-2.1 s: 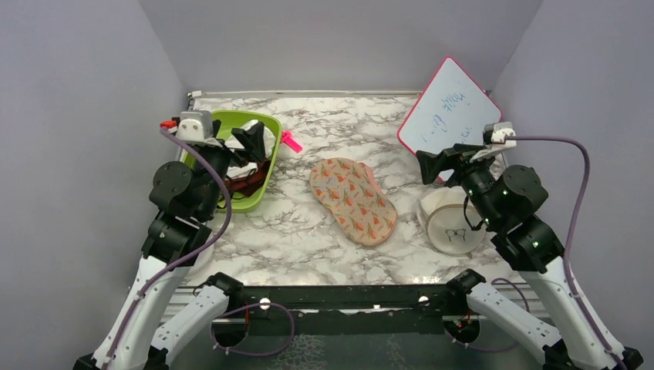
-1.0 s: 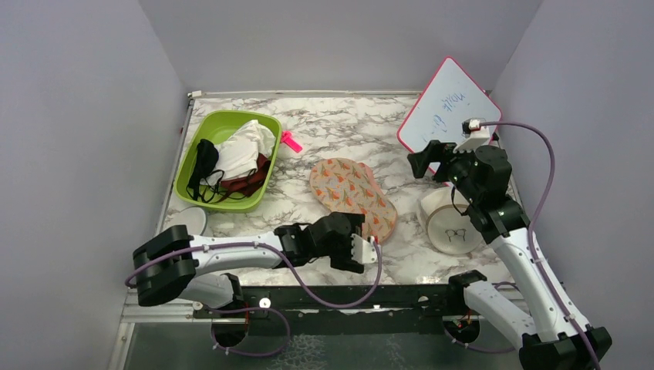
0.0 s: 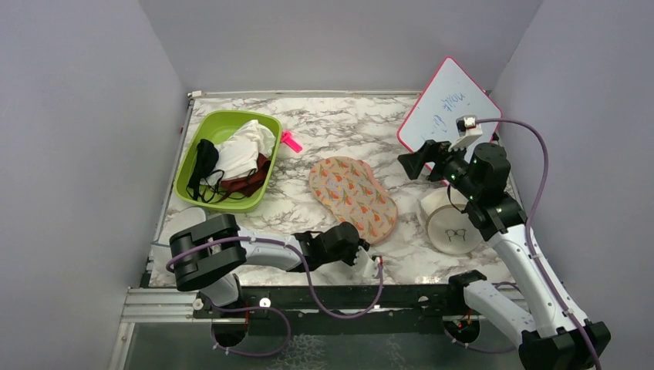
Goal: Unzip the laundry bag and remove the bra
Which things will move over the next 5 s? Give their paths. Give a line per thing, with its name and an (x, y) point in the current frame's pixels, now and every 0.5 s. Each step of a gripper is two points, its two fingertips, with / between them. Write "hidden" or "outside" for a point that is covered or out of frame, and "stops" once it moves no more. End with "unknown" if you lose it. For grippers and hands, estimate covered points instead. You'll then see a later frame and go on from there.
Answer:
peach patterned laundry bag: (354, 199) (347, 184) (340, 171) (336, 171) (335, 173) (333, 174) (332, 171) stops
robot's left gripper: (358, 236)/(357, 239) (356, 207)/(356, 210) (347, 177)/(348, 179) (351, 181)/(352, 183) (356, 186)/(358, 187) (356, 180)/(358, 182) stops
robot's right gripper: (400, 156)/(427, 152) (390, 165)/(413, 159) (386, 172)/(406, 166) (367, 191)/(380, 188) (353, 198)/(368, 195) (367, 201)/(383, 186) (360, 200)/(373, 180) (358, 193)/(364, 178) (355, 187)/(361, 174) (358, 182)/(365, 169) (360, 179)/(366, 168)

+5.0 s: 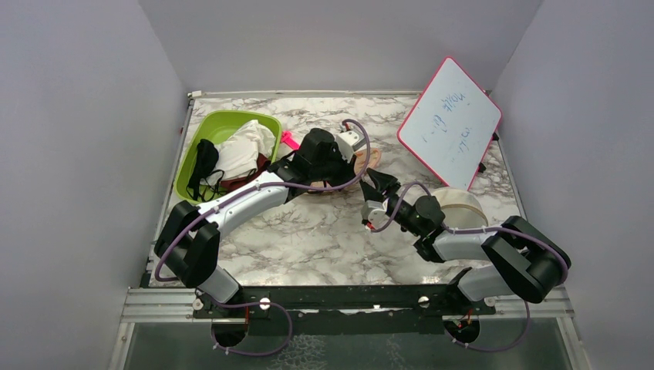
robot's left gripper: (355, 177)/(357, 178) (355, 177)/(356, 178) (355, 177)/(356, 178) (351, 176)/(352, 178) (340, 178)/(342, 180) (342, 180)/(344, 183) (349, 177)/(358, 194) (351, 179)/(362, 196) (351, 189)/(361, 205) (356, 190)/(357, 192) (357, 194)/(358, 196)
robot's right gripper: (360, 179)/(366, 168) (363, 176)/(366, 170) (365, 174)/(366, 172) (367, 176)/(368, 174) (375, 176)/(377, 175) (369, 185)/(370, 184) (364, 191)/(365, 189) (363, 192)/(364, 190) (367, 187)/(368, 185) (367, 185)/(368, 184) (383, 170)/(384, 169)

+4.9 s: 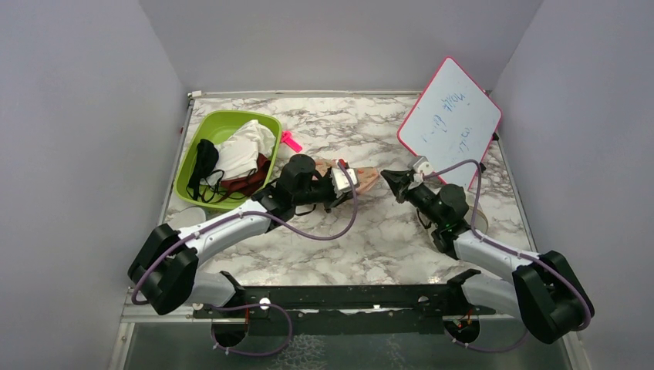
peach patterned laundry bag: (332, 178) (333, 185) (331, 188) (330, 185) (333, 186) (338, 191) (342, 195) (344, 196) (348, 198) (356, 196) (369, 190)
robot's left gripper: (357, 192)/(357, 195) (357, 199)/(359, 209) (365, 199)/(369, 211) (364, 197)/(365, 200) (359, 197)/(360, 200) (363, 201)/(366, 210) (362, 191)/(370, 211) (359, 192)/(361, 195) (357, 200)/(358, 203) (362, 203)/(365, 210) (359, 189)/(370, 213)
robot's right gripper: (382, 171)/(383, 169) (375, 180)/(376, 179) (371, 185)/(372, 183) (369, 185)/(370, 183) (370, 178)/(371, 177) (378, 168)/(379, 167) (372, 178)/(373, 177) (367, 181)/(368, 180) (367, 176)/(367, 176) (368, 165)/(369, 164) (366, 169)/(367, 168)

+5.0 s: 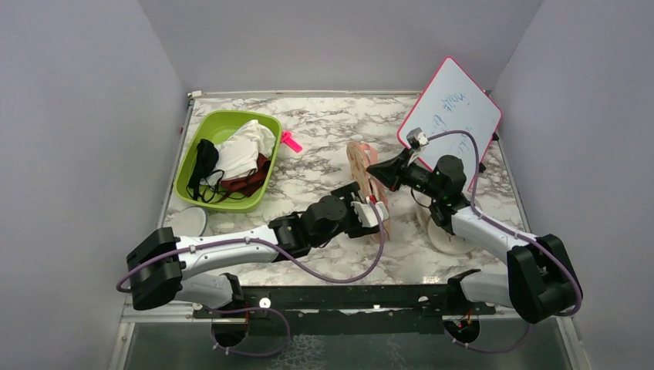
peach patterned laundry bag: (369, 190) (363, 190) (365, 191) (365, 192) (364, 198) (354, 215) (353, 218) (352, 219) (348, 220) (348, 220) (336, 229)
orange bra with black straps: hidden hidden hidden hidden hidden (350, 222) (351, 224) (352, 226) (350, 227) (349, 228) (337, 236)
robot's left gripper: (359, 190)/(370, 213) (356, 185)/(373, 206) (365, 187)/(388, 197) (370, 195)/(382, 197) (370, 194)/(373, 195) (346, 206)/(348, 207) (341, 224)/(343, 226) (348, 214)/(364, 225) (354, 196)/(368, 205) (360, 195)/(362, 196) (349, 199)/(351, 201)
robot's right gripper: (366, 168)/(367, 167) (364, 169)/(365, 169) (367, 169)/(368, 169) (368, 170)/(369, 170) (366, 173)/(367, 172) (369, 179)/(370, 179) (374, 179)/(374, 178) (372, 182)/(373, 181) stops

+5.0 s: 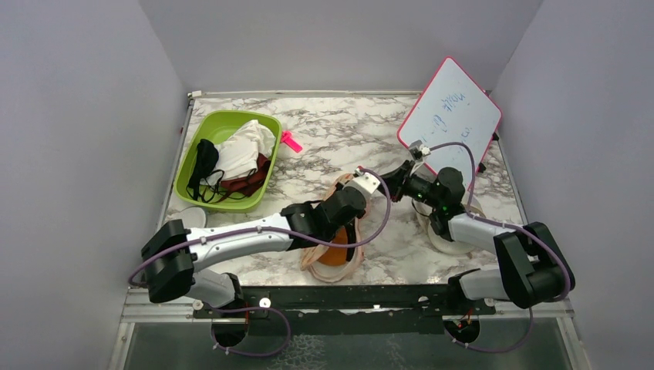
robot's left gripper: (349, 199)/(351, 201) (340, 200)/(342, 202) (338, 200)/(340, 202) (337, 203)/(339, 204) (338, 206)/(340, 207) (340, 207)/(342, 208) (342, 208)/(344, 209) (339, 206)/(341, 208) (339, 206)/(341, 208) (335, 204)/(337, 206) (336, 199)/(350, 209)
robot's right gripper: (369, 180)/(369, 179) (365, 176)/(365, 176) (363, 181)/(367, 175) (354, 210)/(356, 199) (350, 211)/(351, 201) (346, 210)/(348, 199) (346, 203)/(346, 201) (350, 199)/(351, 197) (353, 185)/(354, 183) (352, 176)/(353, 175) (360, 180)/(361, 179)

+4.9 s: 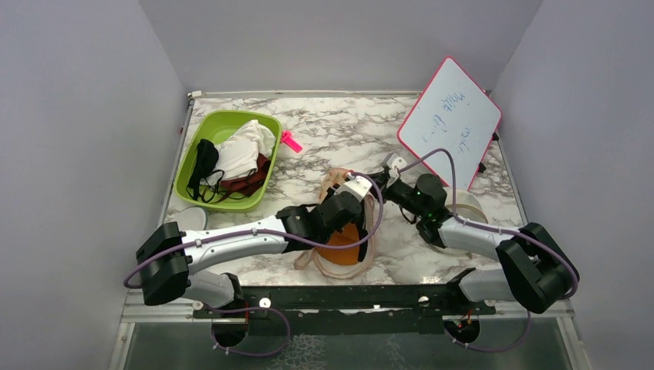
peach patterned laundry bag: (340, 226) (340, 230) (341, 230) (341, 229) (339, 223) (336, 221) (334, 224) (333, 224) (328, 225) (319, 228) (310, 232)
robot's left gripper: (336, 204)/(342, 208) (336, 191)/(359, 204) (344, 184)/(360, 191) (357, 189)/(359, 191) (352, 177)/(354, 179) (352, 175)/(355, 178) (354, 193)/(358, 197) (362, 193)/(383, 207) (365, 197)/(375, 203) (346, 216)/(348, 218) (345, 218)/(347, 220)
robot's right gripper: (359, 177)/(360, 176) (361, 184)/(362, 182) (362, 183)/(363, 182) (360, 181)/(361, 180) (363, 165)/(364, 164) (375, 187)/(376, 186) (370, 188)/(378, 183) (403, 172)/(427, 175) (413, 172)/(439, 177) (385, 191)/(408, 187) (366, 207)/(379, 195)

